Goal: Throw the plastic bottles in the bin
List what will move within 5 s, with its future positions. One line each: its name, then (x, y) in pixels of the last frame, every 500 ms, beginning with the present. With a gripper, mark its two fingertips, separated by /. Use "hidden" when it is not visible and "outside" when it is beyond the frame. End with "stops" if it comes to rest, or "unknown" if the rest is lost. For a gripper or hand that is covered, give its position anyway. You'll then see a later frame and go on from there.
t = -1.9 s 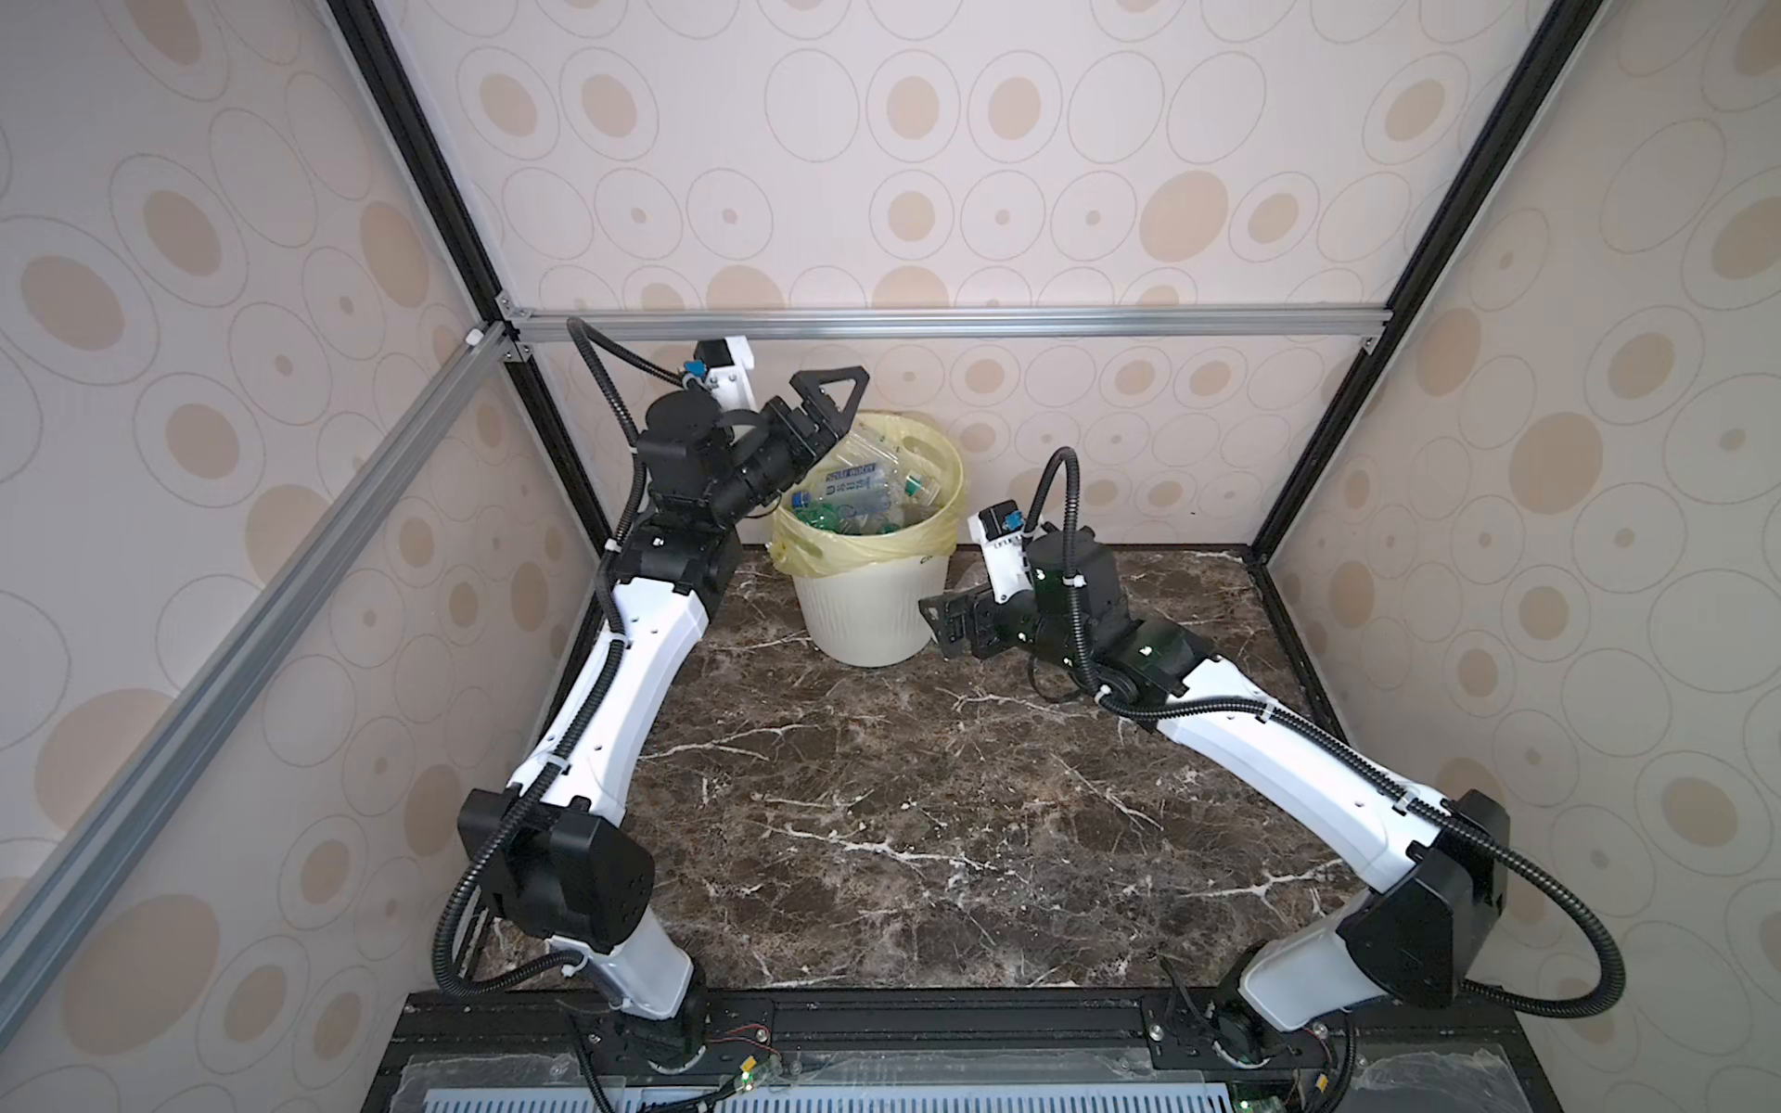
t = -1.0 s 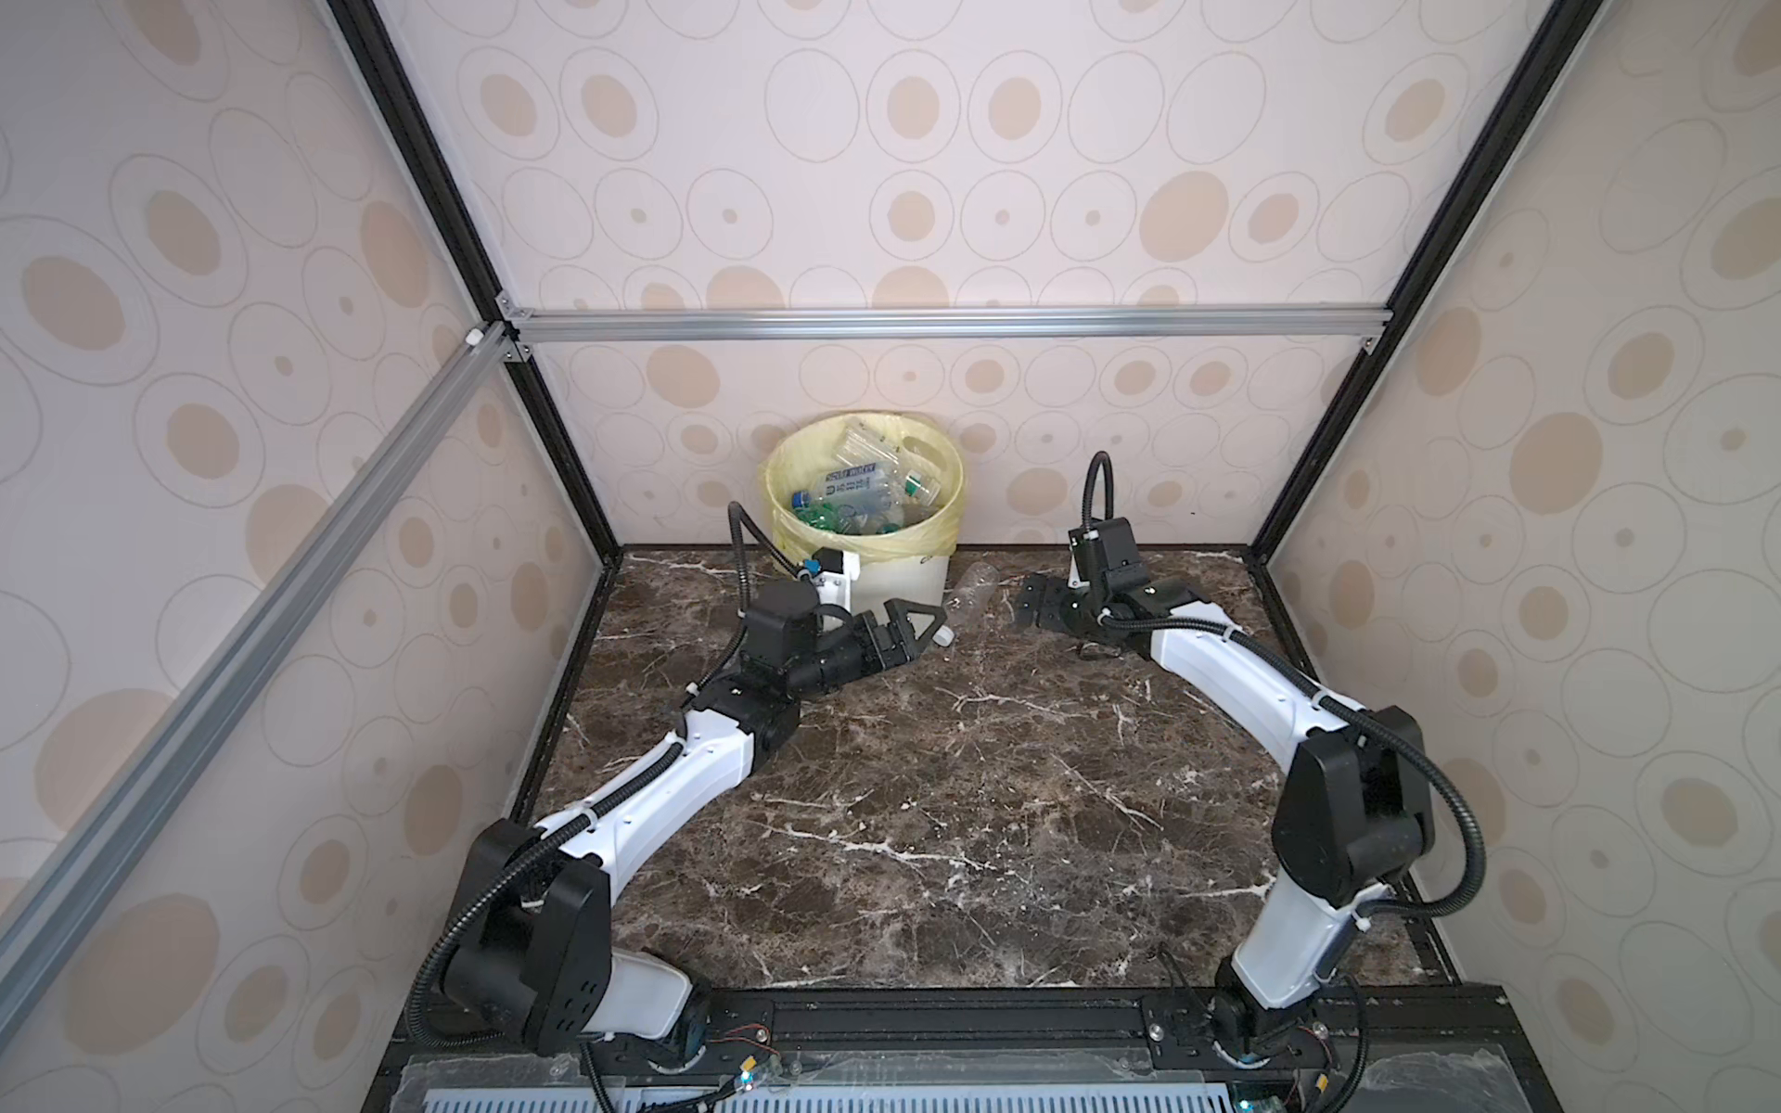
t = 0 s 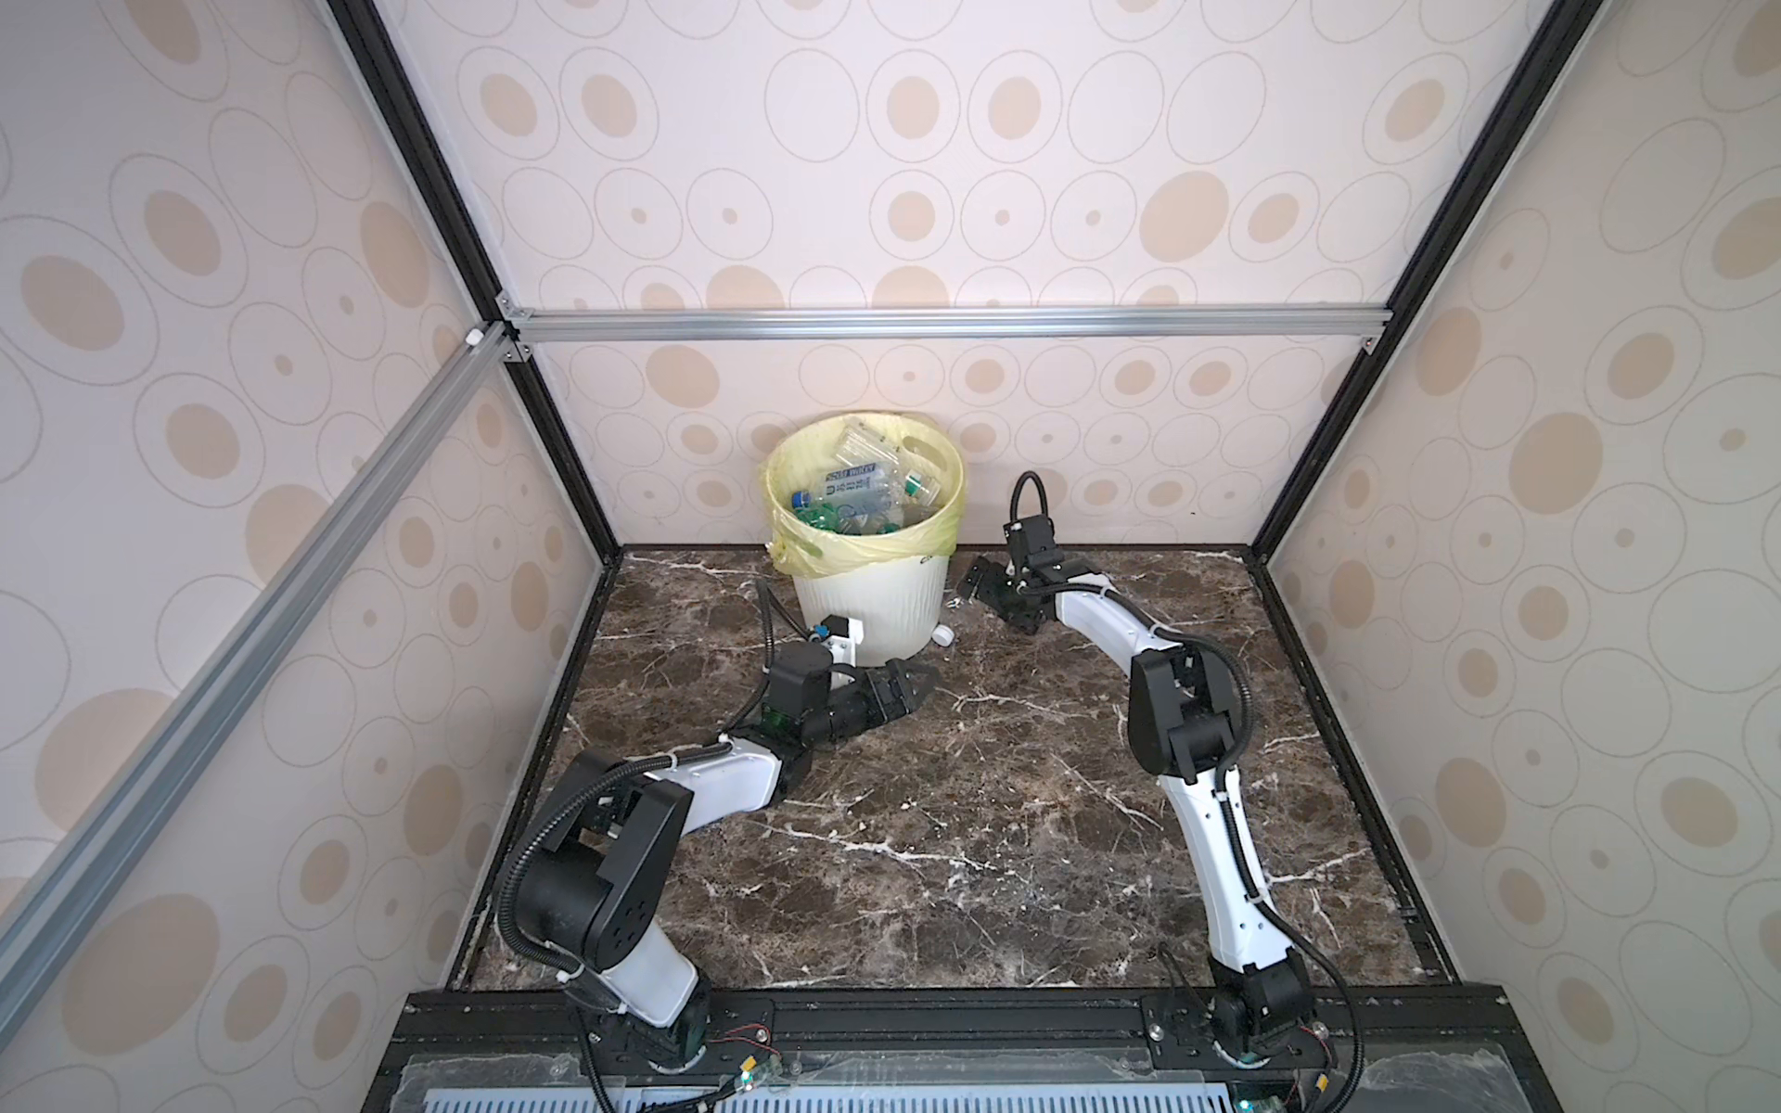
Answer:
clear plastic bottle with white cap: (957, 607) (970, 627) (983, 647) (996, 668) (994, 668) (986, 660) (983, 657) (981, 655) (980, 654) (966, 657) (952, 629)
left gripper: (932, 682)/(907, 668) (928, 686)/(904, 672) (925, 691)/(902, 677) (921, 696)/(899, 682) (939, 693)/(917, 676) (985, 688)/(960, 674) (996, 698)/(973, 684) (996, 698)/(978, 687) (996, 698)/(982, 690) (974, 715)/(960, 704) (949, 684)/(932, 676)
right gripper: (960, 590)/(982, 562) (968, 610)/(990, 582) (975, 631)/(997, 603) (982, 651)/(1005, 623) (980, 646)/(1002, 621) (972, 638)/(994, 615) (966, 635)/(991, 612) (964, 633)/(991, 608) (963, 632)/(991, 604) (968, 615)/(996, 587) (980, 593)/(1005, 565)

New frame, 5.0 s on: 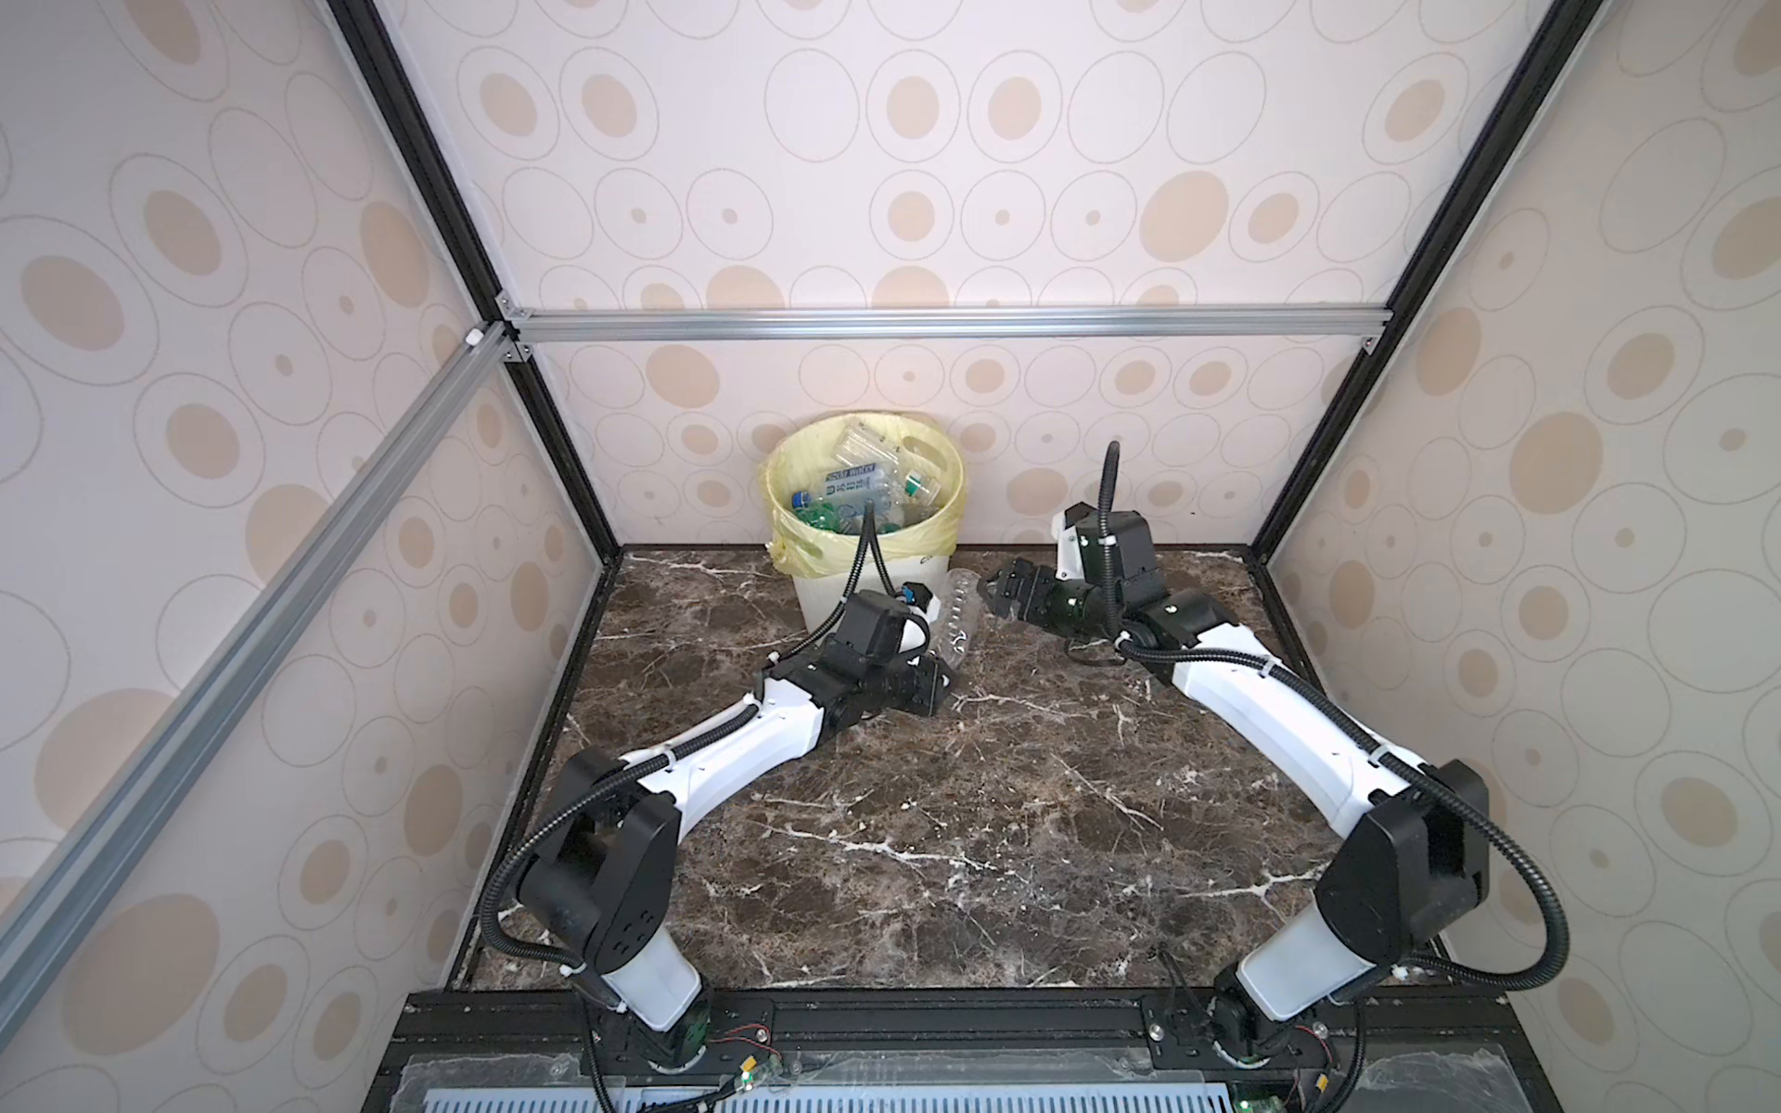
clear plastic bottle with white cap: (952, 629) (911, 500) (887, 398) (879, 330) (887, 413) (874, 506) stops
left gripper: (949, 684)/(932, 676) (913, 569)/(893, 564) (876, 468)/(853, 462) (851, 393)/(826, 386) (874, 420)/(815, 386) (896, 445)/(785, 373) (904, 459)/(790, 392) (887, 475)/(778, 426) (856, 483)/(757, 450) (754, 489)/(679, 480) (704, 576)/(636, 582)
right gripper: (980, 593)/(1005, 565) (996, 575)/(1016, 544) (988, 555)/(1016, 529) (986, 543)/(1018, 520) (994, 549)/(1025, 525) (999, 551)/(1030, 529) (999, 551)/(1030, 529) (1003, 567)/(1030, 539) (1005, 575)/(1030, 544) (1030, 583)/(1051, 549) (1085, 643)/(1124, 616)

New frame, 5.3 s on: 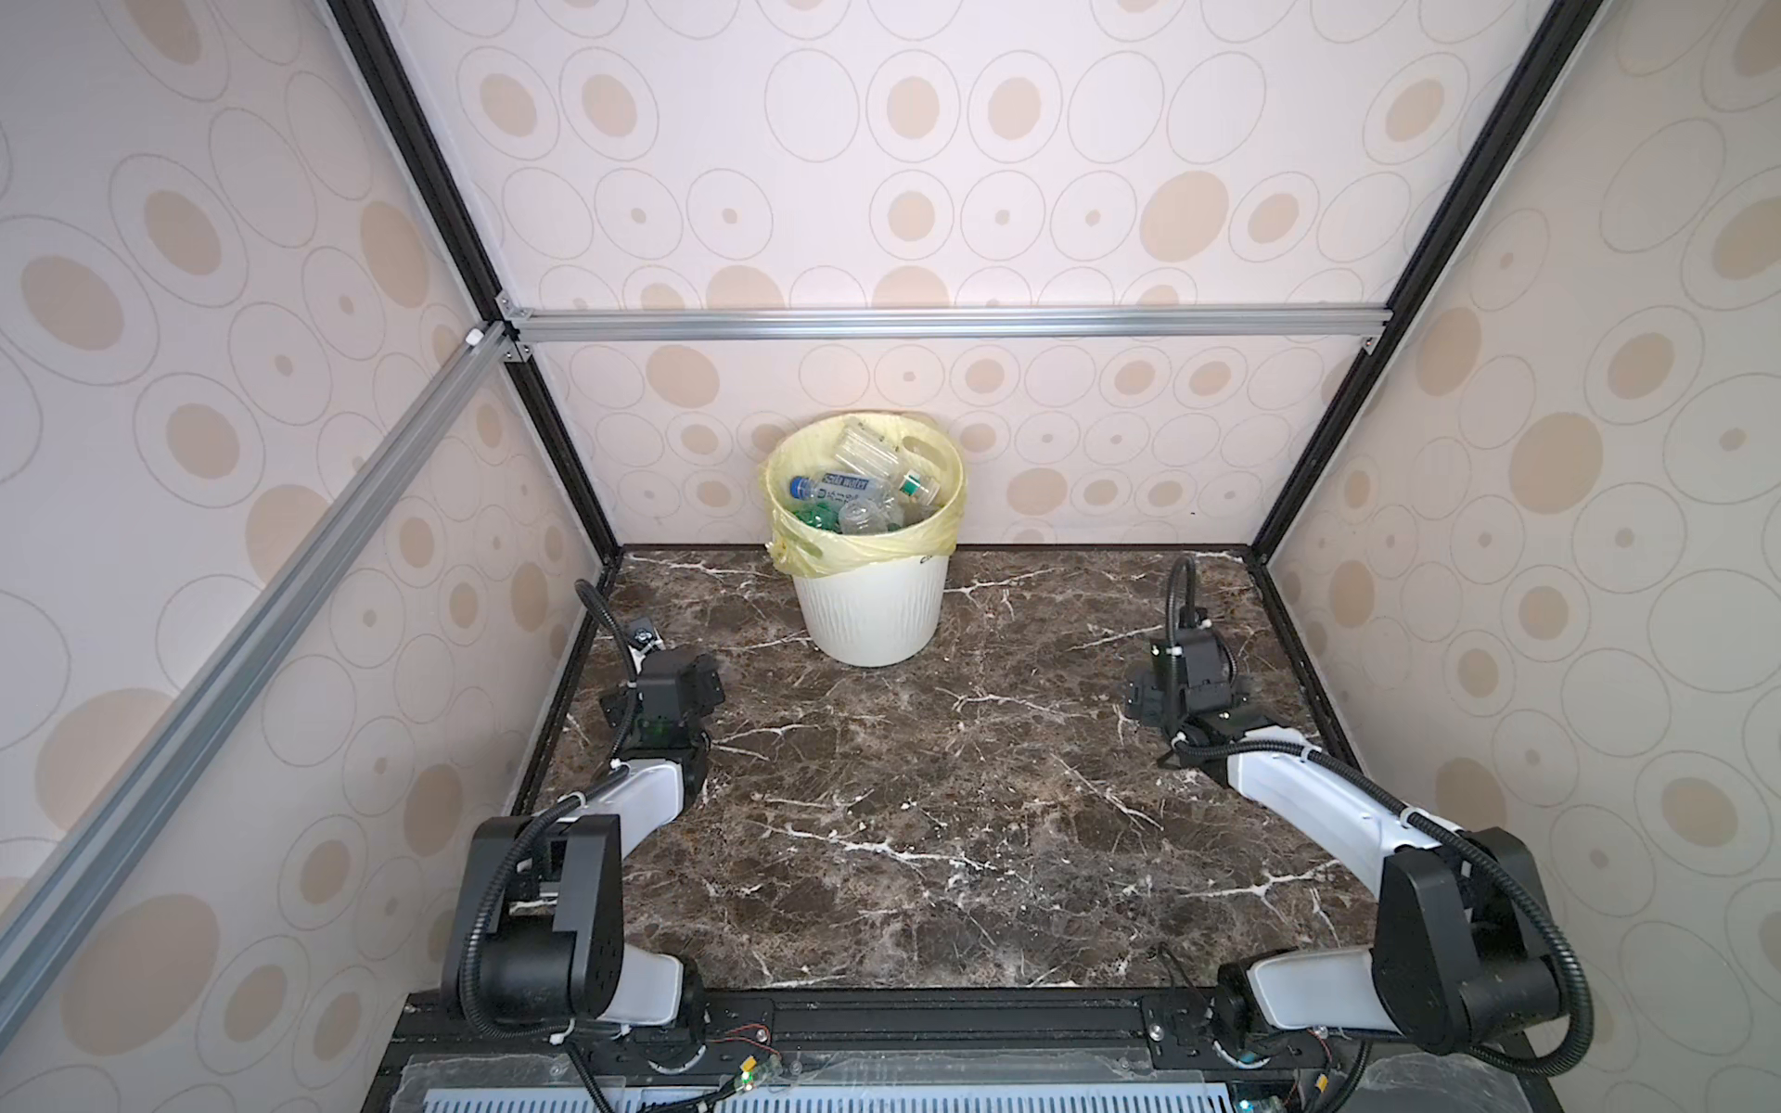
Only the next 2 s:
left gripper: (712, 659)/(637, 668) (719, 695)/(623, 721) (733, 705)/(631, 734) stops
right gripper: (1124, 698)/(1183, 682) (1142, 688)/(1245, 700) (1140, 695)/(1244, 708) stops

